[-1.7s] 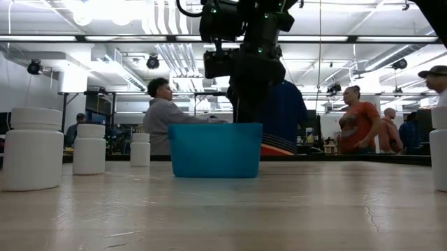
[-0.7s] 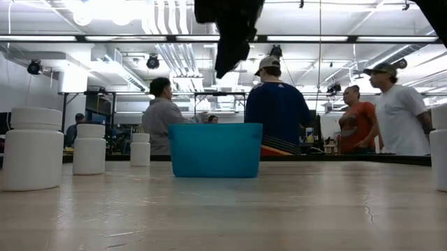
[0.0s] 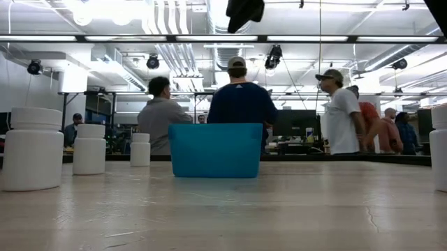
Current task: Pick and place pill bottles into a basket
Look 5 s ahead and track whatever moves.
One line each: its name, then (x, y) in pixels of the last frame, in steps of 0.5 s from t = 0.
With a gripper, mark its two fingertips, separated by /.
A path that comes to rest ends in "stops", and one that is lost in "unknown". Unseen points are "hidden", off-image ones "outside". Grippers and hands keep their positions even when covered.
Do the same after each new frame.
robot's right gripper: (229, 18)/(230, 33) outside/(248, 7) outside outside outside outside outside outside outside/(430, 120) outside/(446, 137) outside

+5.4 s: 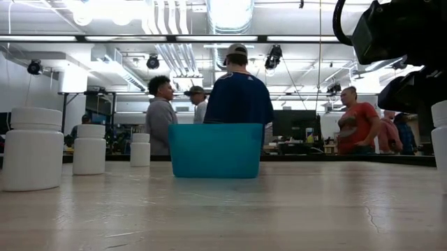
white pill bottle: (446, 147) (395, 95) (343, 52) (292, 48) (263, 69) (243, 93) (238, 116) (240, 133) (245, 144) stops
robot's right gripper: outside (436, 125)/(415, 140) (336, 34)/(332, 55) (283, 36)/(282, 50) (261, 78)/(259, 85) (234, 95)/(233, 100) (234, 120)/(232, 123) (239, 138)/(237, 140) (243, 146)/(239, 148) (242, 137)/(238, 140) (219, 68)/(220, 78)

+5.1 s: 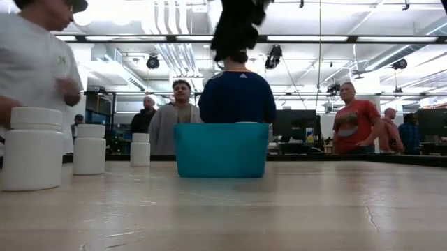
white pill bottle: (140, 150) (140, 150) (140, 150) (140, 150) (140, 150) (140, 150) (140, 150) (140, 150) (140, 150) (143, 144) (148, 133)
robot's left gripper: outside outside outside (111, 15)/(110, 2) (123, 45)/(121, 40) (127, 85)/(127, 78) (135, 104)/(136, 98) (139, 123)/(140, 119) (143, 138)/(144, 136) (143, 146)/(144, 144) (139, 145)/(139, 144)
robot's right gripper: (213, 52)/(216, 64) (198, 6)/(205, 20) outside/(202, 10) outside outside outside outside outside stops

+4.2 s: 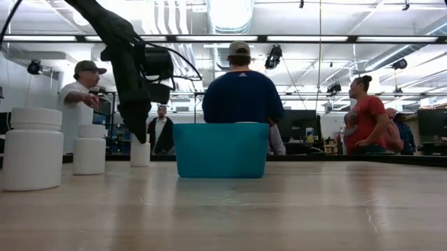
white pill bottle: (140, 150) (145, 139) (150, 129) (160, 113) (172, 97) (178, 97) (181, 100) (192, 102) (207, 125) hidden hidden
robot's left gripper: (144, 142)/(145, 140) (143, 146)/(144, 144) (140, 140)/(141, 138) (160, 110)/(162, 107) (173, 94)/(174, 89) (178, 100)/(177, 95) (183, 98)/(182, 93) (193, 100)/(193, 95) (207, 121)/(206, 118) (210, 132)/(209, 132) (209, 140)/(208, 140)

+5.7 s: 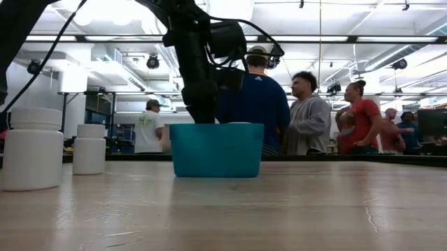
white pill bottle: (89, 150) (89, 150) (89, 150) (89, 150) (89, 150) (89, 150) (90, 150) (95, 149) (111, 139) (144, 114) (170, 102)
robot's left gripper: (214, 138)/(213, 139) (211, 107)/(212, 104) (188, 71)/(183, 61) (143, 66)/(130, 54) (113, 99)/(95, 90) (104, 115)/(86, 106) (101, 133)/(84, 126) (98, 139)/(87, 136) (109, 127)/(102, 124) (135, 99)/(130, 94) (180, 83)/(177, 79)

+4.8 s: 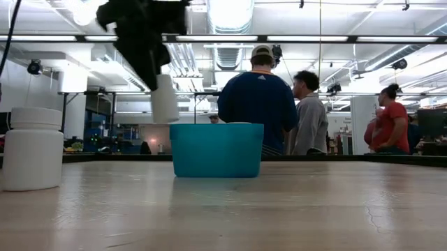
white pill bottle: (163, 99) (181, 107) (198, 115) hidden hidden hidden hidden hidden hidden hidden hidden
robot's left gripper: (161, 91)/(157, 87) (186, 97)/(183, 94) (194, 106)/(192, 104) (197, 132)/(194, 131) (199, 135)/(196, 135) (206, 100)/(203, 95) (180, 34)/(168, 15) (108, 37)/(72, 7) (65, 74)/(16, 49) (62, 97)/(10, 76) (65, 109)/(16, 90)

